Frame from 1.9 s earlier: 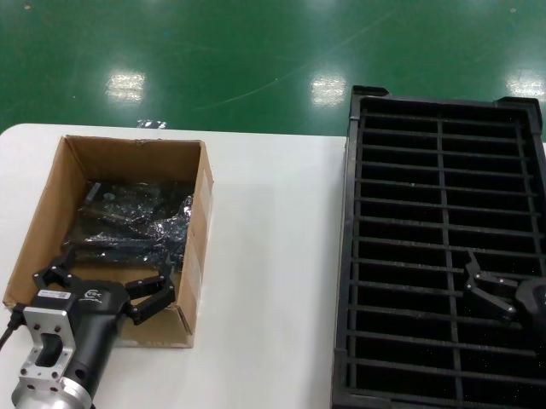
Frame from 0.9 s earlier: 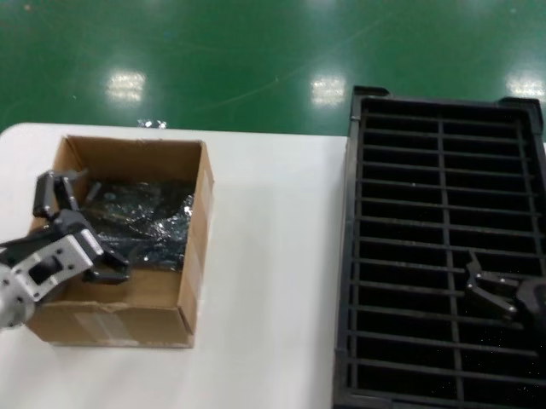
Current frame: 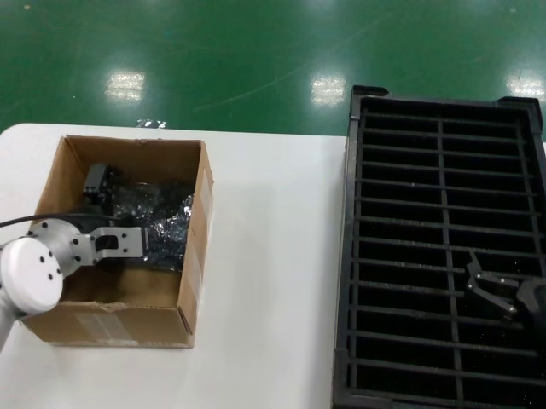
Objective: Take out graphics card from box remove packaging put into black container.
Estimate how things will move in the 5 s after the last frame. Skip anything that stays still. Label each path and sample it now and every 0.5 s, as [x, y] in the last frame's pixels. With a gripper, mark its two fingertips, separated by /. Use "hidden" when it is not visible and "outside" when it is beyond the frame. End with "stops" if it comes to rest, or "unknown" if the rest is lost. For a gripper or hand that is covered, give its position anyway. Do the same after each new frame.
translucent anti-static bag: [132, 216] [135, 215] [135, 216] [136, 216] [138, 215] [138, 216] [131, 209] [113, 170] [163, 186] [208, 199] [224, 204]
graphics card: [132, 216] [135, 215] [135, 216] [136, 216] [136, 216] [135, 217] [122, 210] [102, 170] [154, 184] [200, 199] [218, 204]
robot's left gripper: [121, 172]/[127, 242] [120, 152]/[129, 221] [121, 168]/[128, 232] [119, 179]/[125, 228] [121, 193]/[124, 218] [112, 201]/[113, 208] [98, 173]/[99, 177] [76, 134]/[78, 139] [108, 138]/[110, 143] [180, 168]/[182, 173] [186, 169]/[189, 174]
robot's right gripper: [464, 256]/outside [464, 256]/outside [464, 256]/outside [464, 256]/outside [464, 256]/outside [464, 256]/outside [464, 256]/outside [464, 256]/outside [464, 256]/outside [464, 256]/outside [453, 252]/[544, 239]

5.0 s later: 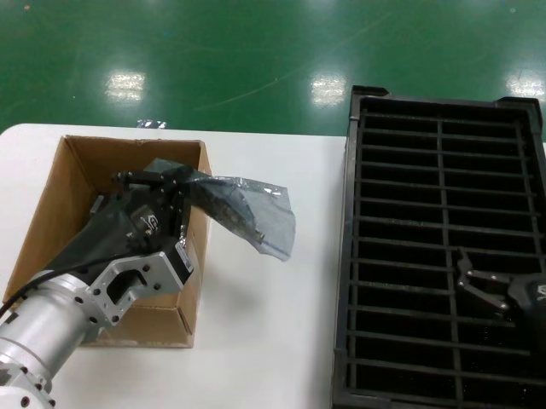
translucent anti-static bag: [224, 204] [224, 204] [224, 204] [224, 204] [224, 204] [224, 204] [222, 205] [220, 206] [217, 207] [215, 209] [212, 209]
robot's right gripper: [453, 252]/[544, 239] [380, 242]/[464, 209] [298, 264]/[366, 221] [266, 264]/[303, 239] [270, 258]/[286, 246] [258, 248]/[263, 245] [251, 236]/[255, 233] [246, 238]/[249, 235] [229, 240]/[235, 236] [218, 237]/[238, 222] [211, 229]/[238, 211]

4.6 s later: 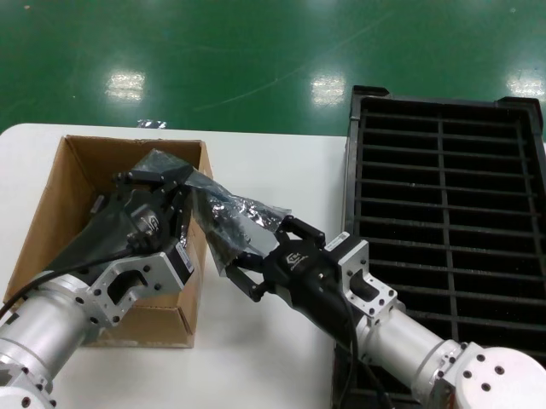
translucent anti-static bag: [214, 209] [211, 208] [208, 208] [206, 208] [206, 206] [206, 204] [209, 205] [224, 214] [232, 215] [217, 210] [223, 216]
robot's right gripper: [216, 237]/[240, 220] [209, 226]/[235, 209] [210, 221]/[222, 213] [205, 225]/[214, 219] [199, 225]/[216, 214] [195, 215]/[212, 205] [221, 222]/[231, 216] [238, 234]/[248, 227] [246, 233]/[255, 226] [224, 239]/[233, 232] [220, 243]/[241, 228]

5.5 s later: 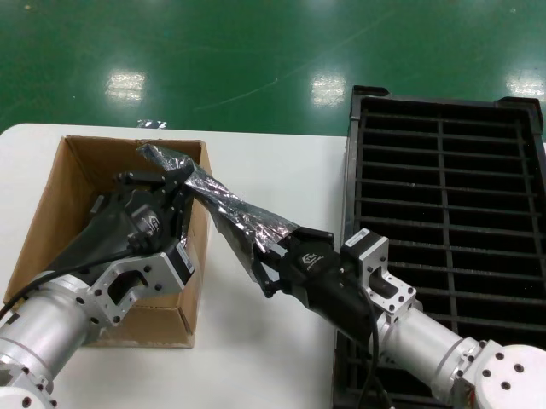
translucent anti-static bag: [224, 211] [219, 213] [218, 210] [219, 207] [223, 198] [233, 195] [242, 186] [254, 173] [251, 176] [248, 177] [237, 180]
graphics card: [221, 214] [218, 215] [216, 213] [216, 211] [225, 207] [242, 202] [275, 198] [334, 191] [397, 201] [391, 205] [368, 220]
robot's right gripper: [234, 237]/[251, 225] [232, 236]/[242, 230] [226, 242]/[236, 236] [227, 237]/[242, 228] [236, 231]/[246, 226] [261, 238]/[270, 232] [299, 244]/[309, 238] [367, 243]/[377, 236] [425, 257]/[435, 250] [418, 260]/[429, 253] [393, 258]/[401, 248]

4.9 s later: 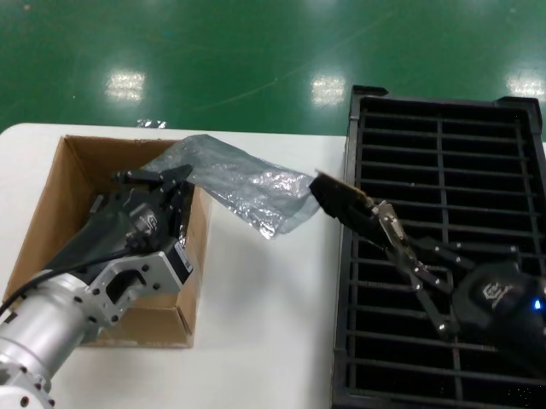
translucent anti-static bag: [236, 181] [241, 179] [245, 178] stops
graphics card: [363, 215] [390, 241] [417, 267] [441, 300] [444, 351] [424, 355] [414, 343] [415, 332] [425, 330] [435, 333] [433, 340]
robot's right gripper: [391, 260]/[400, 251] [451, 299]/[456, 287] [497, 306]/[499, 292] [492, 321]/[493, 307] [502, 366]/[498, 351] [475, 364]/[471, 350] [459, 351]/[456, 338] [460, 340]/[458, 327] [474, 341]/[473, 328] [483, 337]/[482, 325] [472, 345]/[470, 332]

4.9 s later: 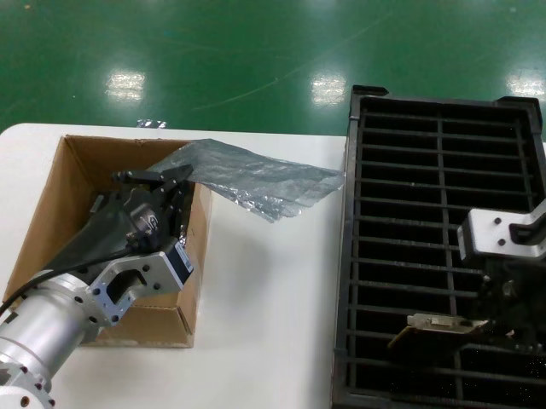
translucent anti-static bag: [249, 176] [249, 176] [249, 176] [249, 176] [249, 176] [249, 176] [249, 176] [275, 182] [293, 210] [293, 227] [289, 239]
graphics card: [435, 339] [425, 342] [403, 351] [417, 353] [423, 354] stops
robot's left gripper: [186, 169]/[189, 174] [186, 169]/[189, 174] [186, 169]/[189, 174] [186, 169]/[189, 174] [186, 169]/[189, 174] [186, 169]/[189, 174] [186, 169]/[189, 174] [198, 176]/[201, 181] [238, 243]/[242, 245] [251, 302]/[255, 303] [248, 268]/[255, 270]
robot's right gripper: [478, 343]/[476, 331] [465, 347]/[463, 334] [466, 348]/[463, 333] [471, 365]/[462, 313] [433, 352]/[421, 268] [435, 334]/[428, 221] [457, 290]/[471, 190] stops

